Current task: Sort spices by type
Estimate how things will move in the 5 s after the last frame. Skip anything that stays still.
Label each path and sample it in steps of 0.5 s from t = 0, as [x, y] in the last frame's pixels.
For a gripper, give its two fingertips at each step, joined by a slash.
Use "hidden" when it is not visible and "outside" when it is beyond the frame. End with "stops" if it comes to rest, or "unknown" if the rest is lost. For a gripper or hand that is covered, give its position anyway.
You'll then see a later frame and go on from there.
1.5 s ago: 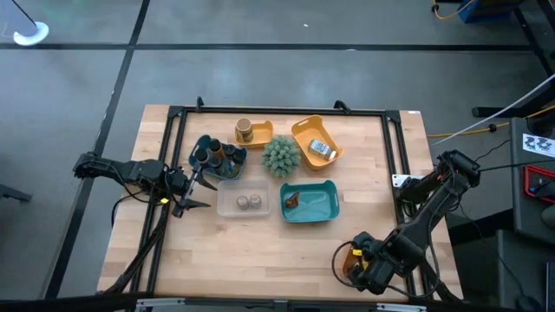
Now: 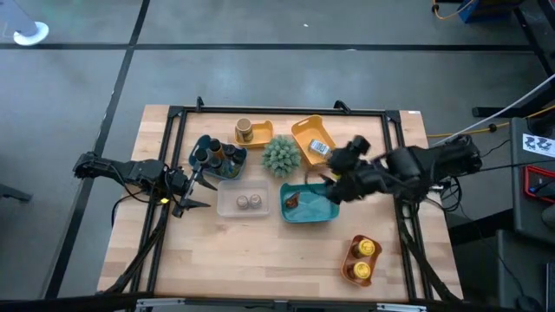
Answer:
robot's right gripper: [322, 172]/[334, 152] [310, 171]/[318, 151] [322, 171]/[325, 164] [341, 174]/[341, 174] [350, 178]/[350, 178] [350, 186]/[350, 186] [349, 189]/[349, 189] stops

